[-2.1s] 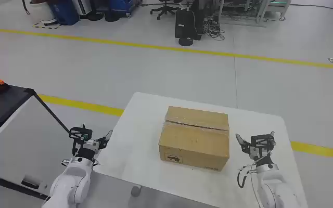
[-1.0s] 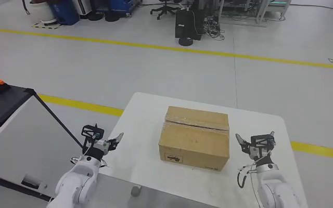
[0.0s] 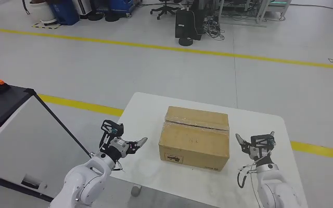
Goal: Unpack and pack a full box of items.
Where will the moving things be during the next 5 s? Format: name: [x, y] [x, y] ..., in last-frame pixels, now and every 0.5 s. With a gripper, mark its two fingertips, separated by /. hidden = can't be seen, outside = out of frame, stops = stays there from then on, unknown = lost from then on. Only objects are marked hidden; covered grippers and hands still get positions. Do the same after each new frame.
clear packing tape strip: [196, 126] [196, 126] [196, 126] [196, 126] [196, 126] [196, 126] [196, 126] [196, 126] [197, 125] [200, 124] [209, 121]
left gripper: [147, 138]/[122, 124] [164, 132]/[139, 121] [166, 128]/[144, 118] [167, 124]/[149, 116] [169, 120]/[153, 113] [171, 118]/[156, 114] [170, 115]/[157, 113] [167, 115]/[161, 114] [170, 113]/[167, 112] [175, 111]/[174, 111] [190, 107]/[189, 107]

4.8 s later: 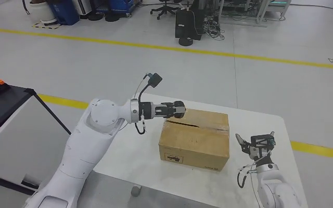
clear packing tape strip: [205, 123] [214, 120] [215, 121] [215, 121] [215, 121] [215, 121] [215, 121] [215, 121] [214, 121] [215, 120] [219, 117]
left gripper: [186, 109]/[184, 109] [197, 104]/[196, 104] [202, 92]/[200, 93] [202, 92]/[200, 93] [202, 92]/[200, 93] [202, 92]/[200, 93] [202, 92]/[200, 93] [202, 92]/[200, 93] [202, 92]/[200, 93] [202, 92]/[200, 93] [204, 91]/[198, 95]
right gripper: [236, 134]/[273, 132] [239, 135]/[277, 132] [221, 142]/[259, 133] [217, 142]/[256, 132] [212, 140]/[251, 131] [204, 136]/[245, 130] [205, 129]/[242, 125] [207, 123]/[236, 120] [208, 122]/[229, 119] [213, 122]/[225, 121] [225, 121]/[227, 121]

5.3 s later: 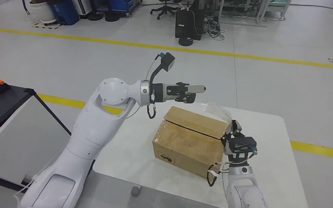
clear packing tape strip: [223, 114] [244, 129] [254, 138] [254, 141] [254, 145] [254, 150] [250, 153] [248, 154] stops
left gripper: [206, 88]/[194, 97] [205, 88]/[194, 97] [205, 88]/[194, 97] [205, 88]/[194, 97] [205, 88]/[194, 97] [205, 88]/[194, 97] [205, 88]/[194, 97] [201, 88]/[190, 98] [184, 87]/[172, 100] [166, 86]/[153, 102] [158, 89]/[145, 107]
right gripper: [232, 121]/[235, 121] [256, 128]/[261, 128] [267, 137]/[274, 138] [268, 138]/[282, 149] [272, 140]/[288, 155] [290, 146]/[297, 158] [315, 154]/[324, 165] [278, 151]/[306, 150] [268, 152]/[293, 149] [259, 153]/[280, 147] [264, 157]/[272, 151]

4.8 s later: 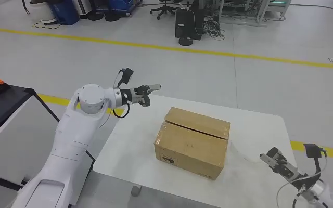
cardboard box: [193, 143] [193, 143] [193, 143] [193, 143] [194, 144] [197, 145] [197, 145] stops
left gripper: [161, 86]/[148, 104] [158, 93]/[144, 111] [160, 98]/[145, 116] [163, 105]/[149, 123] [171, 114]/[156, 132] [173, 116]/[158, 135] [168, 113]/[153, 132] [162, 111]/[148, 129] [159, 109]/[145, 127] stops
right gripper: [261, 155]/[274, 149] [265, 158]/[271, 151] [265, 158]/[271, 151] [265, 158]/[271, 151] [265, 158]/[271, 151] [263, 156]/[267, 151] [255, 153]/[257, 149] [248, 149]/[248, 147] [242, 146]/[240, 145] [238, 144]/[236, 145] [235, 154]/[232, 152]

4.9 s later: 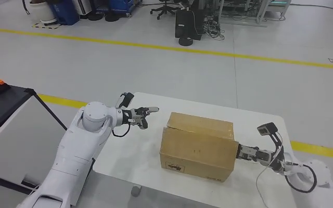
right gripper: [237, 150]/[234, 149] [228, 169]/[225, 164] [239, 170]/[235, 161] [258, 154]/[259, 142] [245, 150]/[263, 135] [235, 146]/[265, 130] [233, 145]/[263, 128] [231, 144]/[260, 126] [229, 141]/[258, 123] [230, 131]/[261, 117] [231, 122]/[262, 112]

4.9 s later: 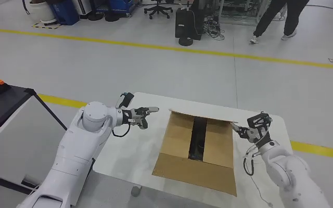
left gripper: [159, 109]/[145, 127] [159, 109]/[145, 127] [159, 109]/[145, 127] [159, 109]/[145, 127] [159, 109]/[145, 127] [159, 109]/[145, 127] [153, 102]/[143, 120] [145, 100]/[136, 120] stops
right gripper: [231, 123]/[262, 112] [231, 120]/[260, 111] [231, 116]/[258, 110] [232, 113]/[256, 108] [245, 129]/[262, 123] [262, 148]/[263, 141] [236, 139]/[234, 139] [230, 130]/[234, 135] [224, 128]/[228, 138] [198, 113]/[211, 136] [186, 118]/[203, 139]

